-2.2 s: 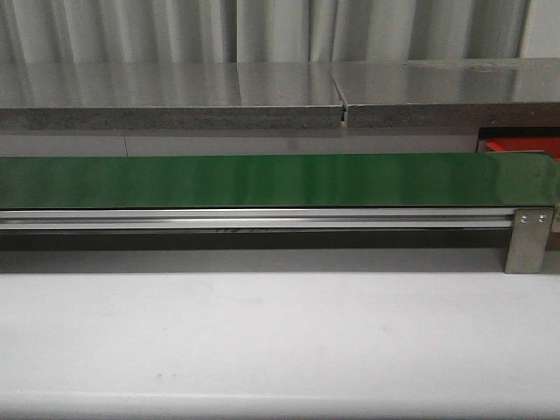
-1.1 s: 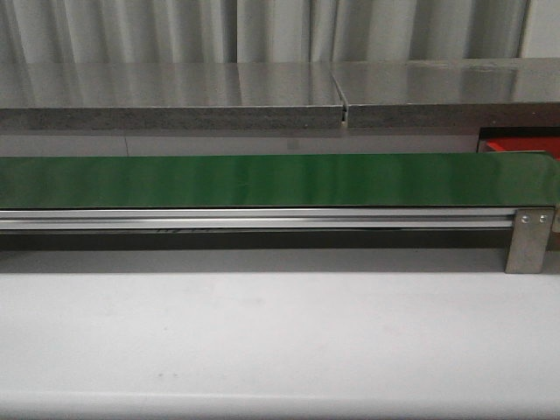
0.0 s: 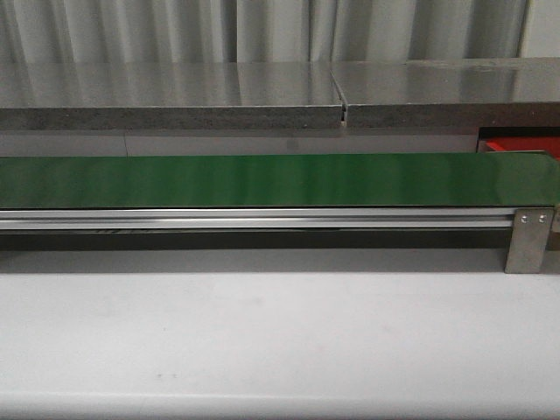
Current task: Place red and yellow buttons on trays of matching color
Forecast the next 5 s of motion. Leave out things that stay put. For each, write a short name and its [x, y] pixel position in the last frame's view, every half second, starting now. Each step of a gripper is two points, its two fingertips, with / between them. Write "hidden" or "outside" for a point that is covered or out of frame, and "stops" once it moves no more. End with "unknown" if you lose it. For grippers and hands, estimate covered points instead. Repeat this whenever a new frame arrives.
yellow push button: hidden hidden hidden hidden hidden hidden [1, 161] [16, 158] [38, 157] [63, 157] [88, 157]

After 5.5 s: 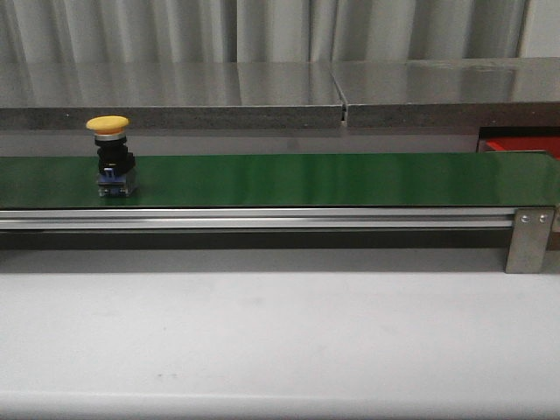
yellow push button: [113, 157] [141, 157] [170, 157] [197, 157] [225, 157] [252, 156] [277, 156] [301, 156] [327, 155] [356, 155] [385, 155]
red push button: hidden hidden hidden hidden hidden [2, 166] [8, 156] [27, 155] [51, 155] [79, 154] [106, 154]
robot's right gripper: outside outside outside outside outside outside outside outside outside [494, 7]/outside [406, 69]/[467, 65]

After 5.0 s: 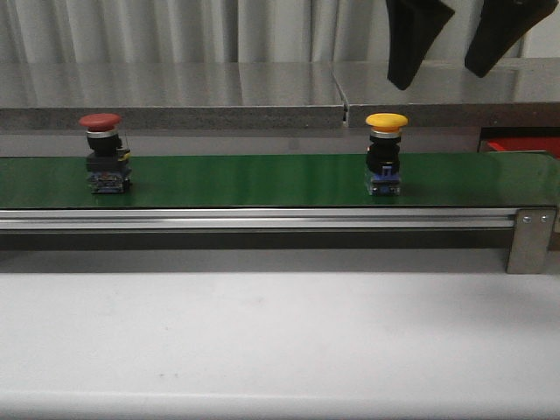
yellow push button: [385, 155] [415, 154] [472, 113] hidden hidden hidden hidden hidden hidden hidden hidden
red push button: [106, 154] [134, 153] [158, 153] [184, 153] [210, 153] [235, 153] [261, 152] [289, 152] [318, 152] [344, 151] [368, 151]
robot's right gripper: [406, 69]/[467, 65] [377, 136]/[428, 131] [413, 109]/[444, 107] [547, 92]/outside outside outside outside outside [478, 111]/[528, 108] [375, 127]/[413, 123] [349, 131]/[382, 125]

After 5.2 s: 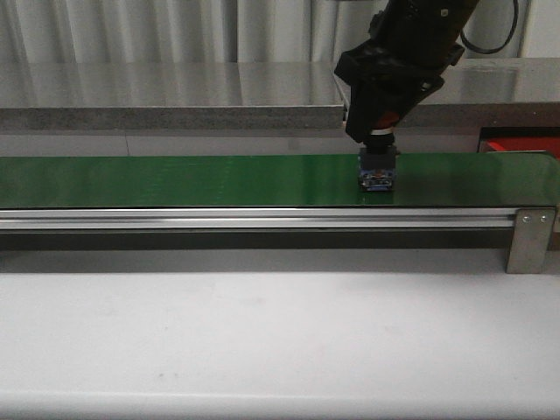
red push button: [378, 151] [438, 105] [558, 94] [558, 118] [558, 142] [558, 161] stops
robot's right gripper: [352, 127]/[375, 122] [417, 79]/[443, 77] outside outside [548, 142]/outside [540, 140]/outside [549, 90]/outside outside outside outside outside

